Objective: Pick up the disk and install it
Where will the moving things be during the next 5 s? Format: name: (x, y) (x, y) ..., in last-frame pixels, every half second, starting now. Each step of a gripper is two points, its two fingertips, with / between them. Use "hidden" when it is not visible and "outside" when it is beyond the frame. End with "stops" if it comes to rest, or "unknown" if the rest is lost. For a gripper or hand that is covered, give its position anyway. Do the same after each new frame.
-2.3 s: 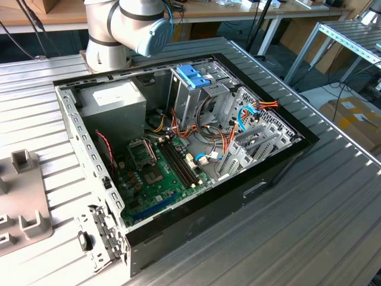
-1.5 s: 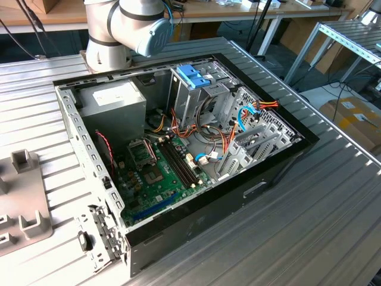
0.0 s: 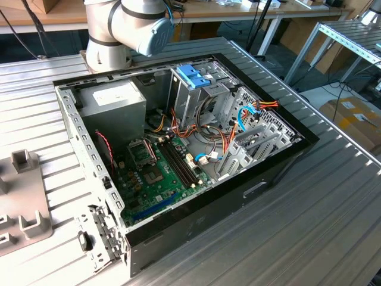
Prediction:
hard disk in blue caddy: hidden hidden hidden hidden hidden hidden hidden (1, 49) (2, 48) (6, 47) (11, 46)

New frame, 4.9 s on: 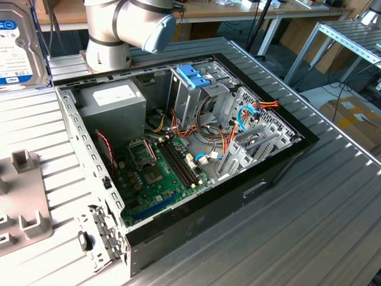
hard disk in blue caddy: (10, 46) (19, 44) (29, 43) (42, 42) (53, 41) (64, 40) (75, 39) (86, 38) (97, 36) (110, 35) (122, 34)
gripper: outside (9, 13)/(11, 22) (24, 12)/(26, 21) (35, 12)/(38, 20) (45, 11)/(49, 19) (59, 10)/(63, 18) (71, 9)/(75, 17) (84, 9)/(89, 16) (96, 8)/(101, 15) (108, 7)/(113, 15) (123, 6)/(128, 14)

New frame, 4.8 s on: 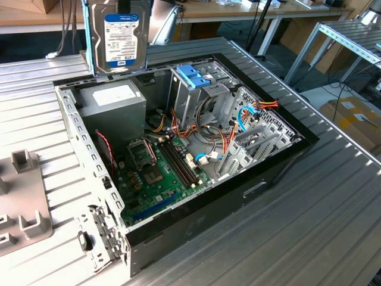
hard disk in blue caddy: (118, 35) (129, 34) (141, 33) (153, 31) (164, 30) (174, 29) (188, 28) (196, 28) (202, 29) (206, 32) (210, 35)
gripper: (117, 7)/(122, 14) (130, 6)/(135, 13) (142, 5)/(147, 12) (154, 5)/(160, 11) (166, 4)/(172, 10) (178, 3)/(184, 10) (193, 3)/(199, 9) (203, 2)/(209, 8) (204, 3)/(210, 9) (209, 7)/(215, 13) (213, 10)/(220, 16)

